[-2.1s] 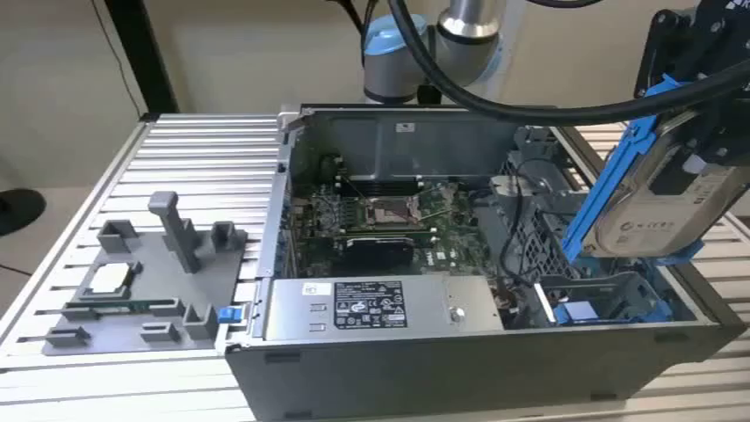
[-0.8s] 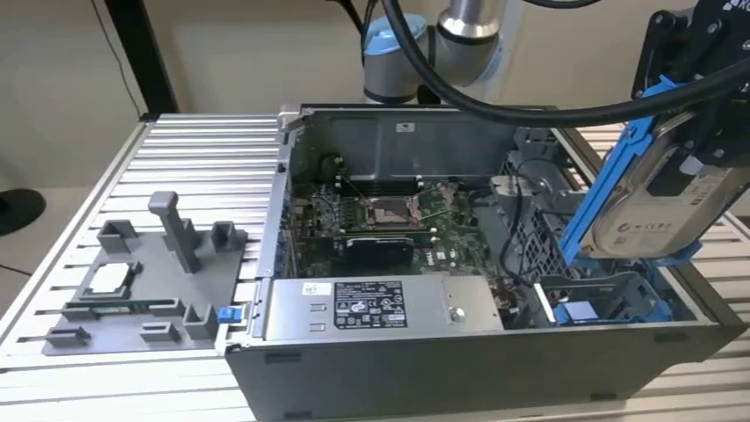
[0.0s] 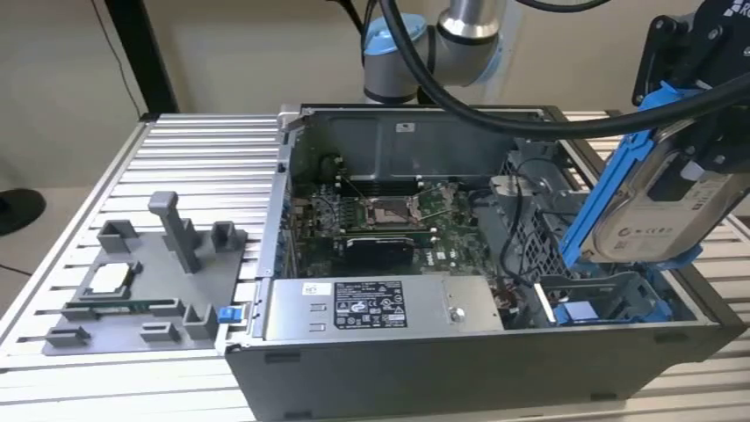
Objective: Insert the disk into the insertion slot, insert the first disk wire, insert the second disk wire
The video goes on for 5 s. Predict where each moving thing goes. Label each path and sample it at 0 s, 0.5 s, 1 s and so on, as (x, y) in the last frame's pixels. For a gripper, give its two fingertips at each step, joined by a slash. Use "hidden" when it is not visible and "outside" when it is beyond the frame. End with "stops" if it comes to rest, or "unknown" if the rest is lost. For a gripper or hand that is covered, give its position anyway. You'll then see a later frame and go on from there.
hard disk in blue caddy: (666, 188) (663, 195) (661, 200) (660, 202) (659, 202) (658, 201) (656, 200) stops
gripper: (649, 185)/(649, 185) (646, 191)/(646, 191) (644, 196)/(644, 196) (643, 199)/(643, 199) (642, 199)/(642, 199) (641, 199)/(641, 199) (638, 198)/(638, 198) (636, 197)/(636, 197) stops

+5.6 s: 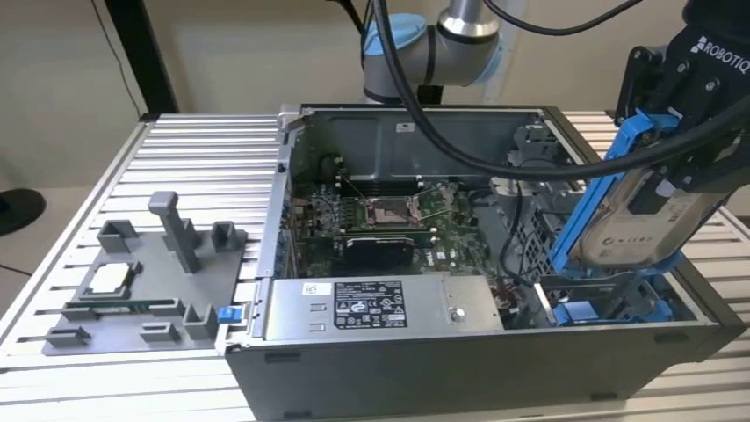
hard disk in blue caddy: (650, 200) (649, 204) (647, 207) (645, 210) (644, 212) (643, 213) (642, 214) (641, 215) (640, 217) (638, 219) (635, 223)
gripper: (630, 199)/(630, 199) (631, 205)/(631, 205) (627, 208)/(627, 208) (626, 209)/(626, 209) (625, 210)/(625, 210) (625, 211)/(625, 211) (624, 212)/(624, 212) (623, 214)/(623, 214) (622, 216)/(622, 216) (620, 218)/(620, 218) (616, 223)/(616, 223)

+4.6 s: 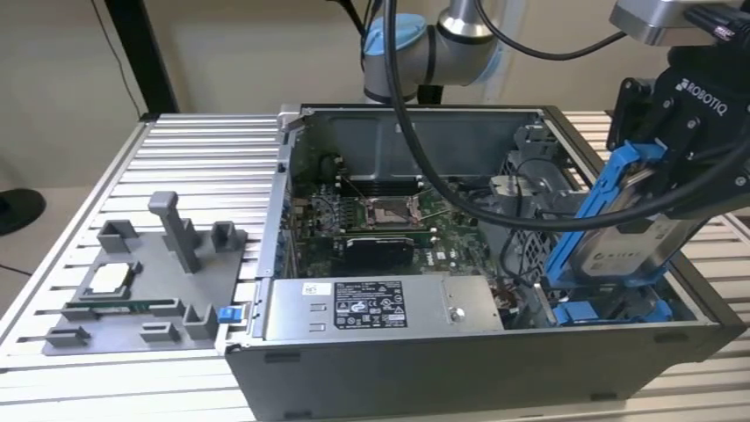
hard disk in blue caddy: (637, 219) (634, 224) (634, 226) (633, 230) (632, 234) (630, 236) (630, 236) (630, 236) (630, 237) (631, 240) (632, 244)
gripper: (619, 219)/(619, 219) (616, 224)/(616, 224) (616, 226)/(616, 226) (616, 232)/(616, 232) (614, 236)/(614, 236) (611, 241)/(611, 241) (612, 239)/(612, 239) (613, 236)/(613, 236) (612, 236)/(612, 236) (611, 240)/(611, 240) (611, 244)/(611, 244)

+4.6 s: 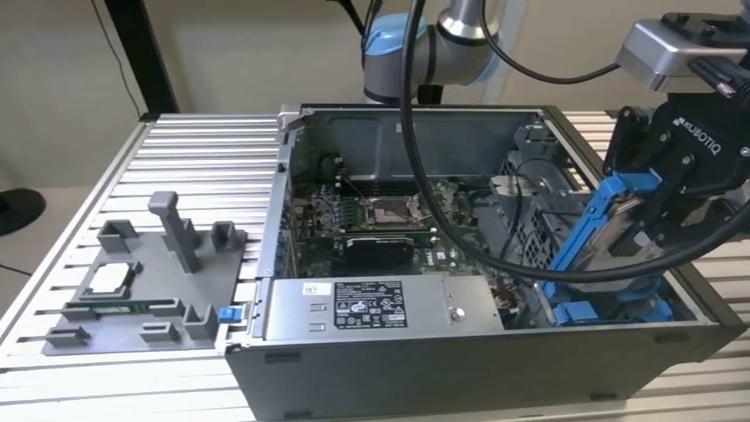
hard disk in blue caddy: (632, 240) (632, 244) (629, 251) (625, 259) (621, 265) (616, 271) (614, 274) (612, 277) (598, 297) (585, 317) (582, 321)
gripper: (611, 241)/(611, 241) (611, 245)/(611, 245) (611, 251)/(611, 251) (607, 257)/(607, 257) (602, 264)/(602, 264) (598, 269)/(598, 269) (595, 274)/(595, 274) (595, 274)/(595, 274) (582, 231)/(628, 306) (583, 229)/(628, 305) (585, 224)/(631, 300)

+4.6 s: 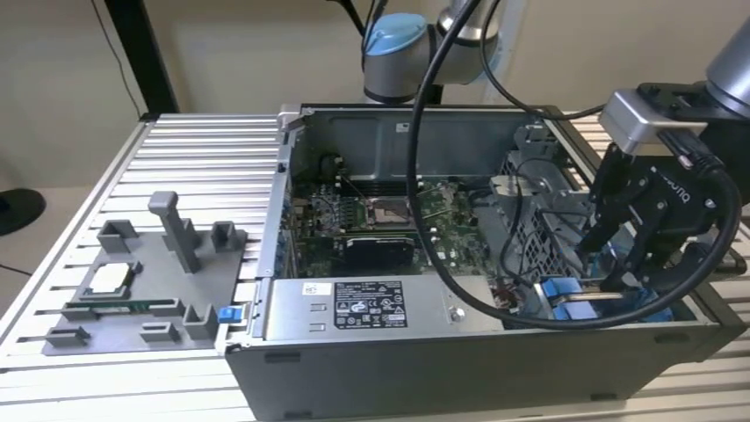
gripper: (584, 227)/(629, 303) (585, 224)/(632, 299) (593, 210)/(642, 286) (599, 202)/(649, 278) (599, 195)/(649, 269) (596, 191)/(645, 263) (590, 188)/(636, 259) (586, 184)/(629, 253) (586, 180)/(627, 249) (586, 180)/(625, 250) (583, 177)/(621, 247)

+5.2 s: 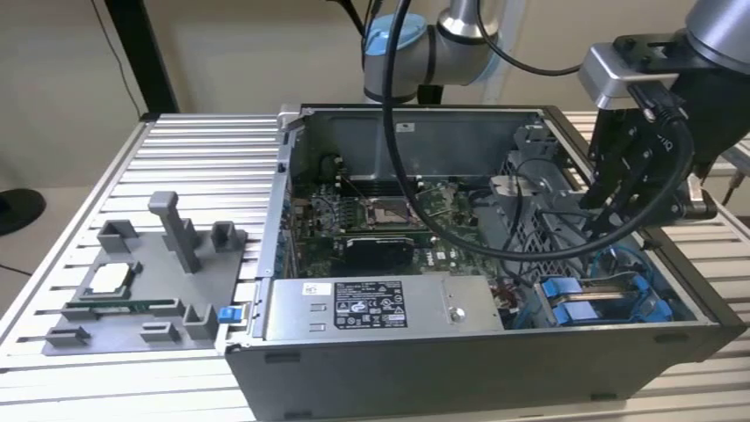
gripper: (582, 177)/(620, 247) (592, 217)/(592, 217) (592, 217)/(592, 217) (592, 217)/(592, 217) (592, 217)/(592, 217) (596, 217)/(596, 217) (602, 218)/(602, 218) (607, 222)/(607, 222) (610, 226)/(610, 226) stops

